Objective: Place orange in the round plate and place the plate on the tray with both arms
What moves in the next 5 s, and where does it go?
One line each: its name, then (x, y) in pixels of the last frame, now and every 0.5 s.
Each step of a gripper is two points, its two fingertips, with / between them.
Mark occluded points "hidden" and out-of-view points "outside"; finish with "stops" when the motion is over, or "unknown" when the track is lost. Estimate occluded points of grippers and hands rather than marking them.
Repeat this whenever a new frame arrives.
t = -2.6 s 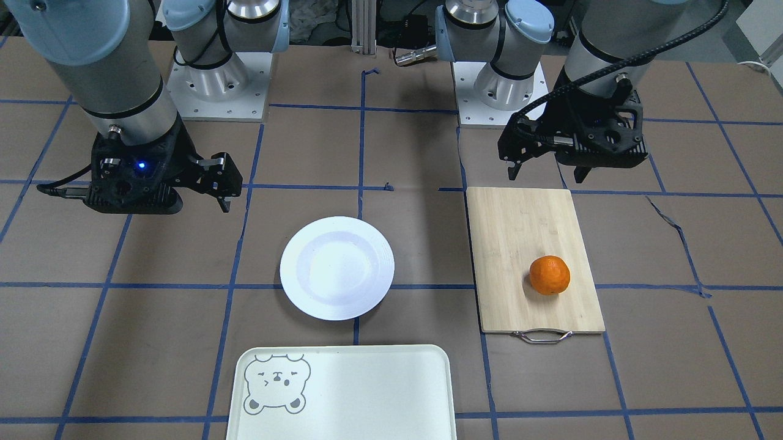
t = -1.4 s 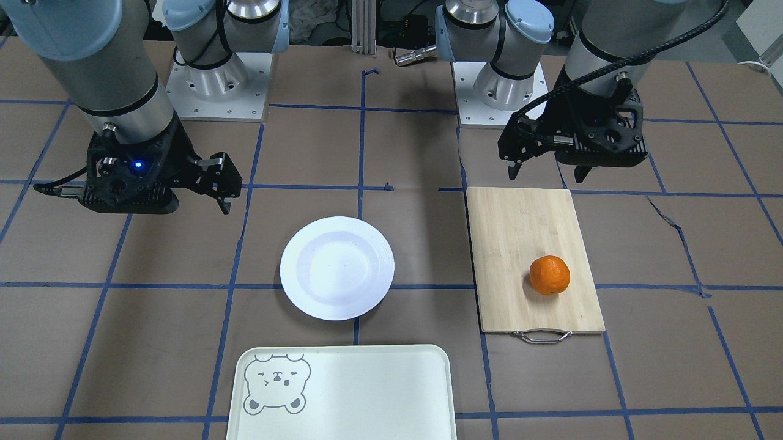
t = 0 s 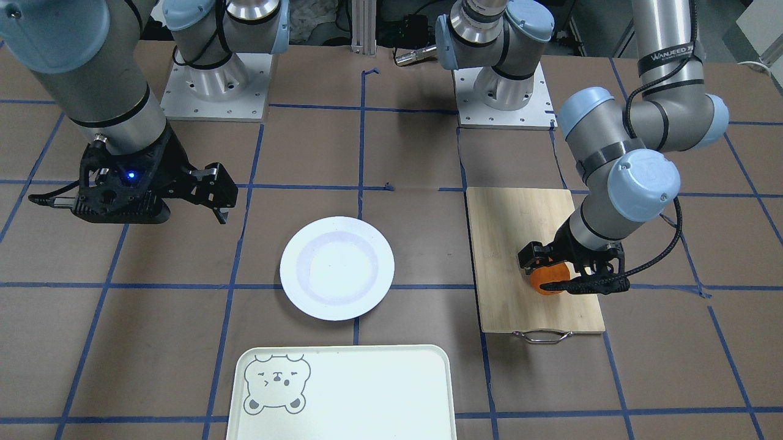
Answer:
orange: (549, 275) (549, 277) (548, 278) (466, 270) (364, 260) (343, 260) (330, 261) stops
robot's left gripper: (572, 269)/(528, 270) (564, 277)/(531, 275) (541, 279)/(507, 275) (428, 263)/(392, 260) (365, 256)/(332, 258) (359, 256)/(322, 259) (388, 249)/(342, 253) (470, 194)/(418, 196) (524, 156)/(467, 158) (529, 154)/(471, 157) (531, 157)/(473, 160)
robot's right gripper: (221, 218)/(159, 217) (222, 218)/(160, 217) (225, 218)/(163, 218) (219, 218)/(157, 218) (218, 218)/(156, 218) (215, 218)/(153, 218) (206, 213)/(144, 212) (206, 213)/(144, 212) (241, 226)/(192, 231) (270, 232)/(238, 245) (293, 231)/(271, 247)

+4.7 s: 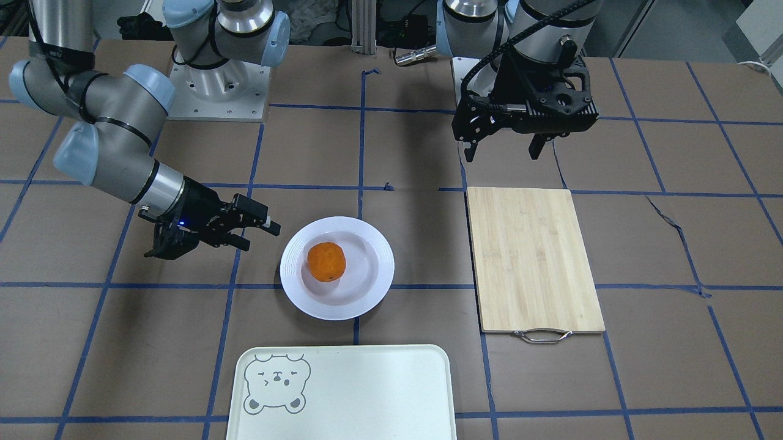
orange: (327, 262) (327, 262) (327, 262) (327, 262) (340, 259) (353, 256) (362, 258) (355, 275) (350, 297) (348, 330) (347, 364)
white round plate: (336, 268) (336, 268) (336, 268) (336, 268) (340, 267) (343, 267) (343, 268) (334, 272) (326, 288) (321, 324) (318, 359)
robot's right gripper: (278, 232)/(251, 246) (296, 232)/(275, 248) (304, 234)/(284, 251) (310, 234)/(291, 250) (310, 240)/(301, 248) (307, 243)/(305, 245) (305, 243)/(303, 244) (300, 240)/(299, 241) (293, 244)/(292, 245) (282, 263)/(281, 263) (276, 320)/(276, 320)

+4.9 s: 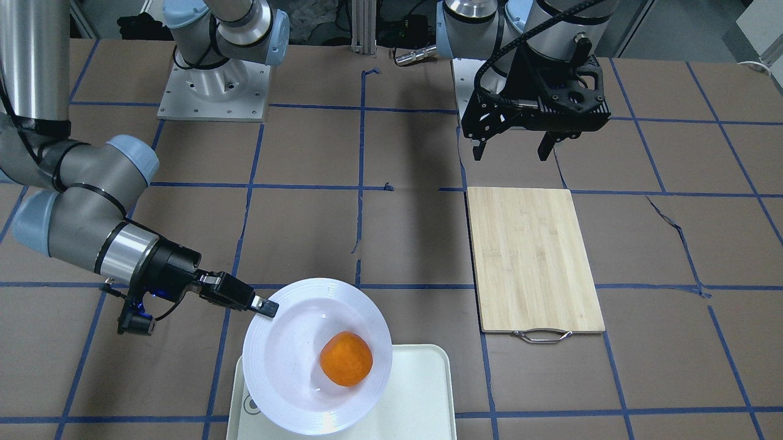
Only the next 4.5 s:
orange: (346, 358) (350, 393) (353, 417) stops
white round plate: (317, 356) (324, 378) (329, 394) (332, 398) stops
robot's right gripper: (277, 311)/(276, 311) (283, 359)/(282, 359) (290, 373)/(289, 373) (294, 374)/(294, 374) (288, 376)/(278, 379) (247, 370)/(220, 372) (211, 290)/(165, 286) (200, 212)/(136, 206) (207, 171)/(141, 167) (210, 168)/(144, 164)

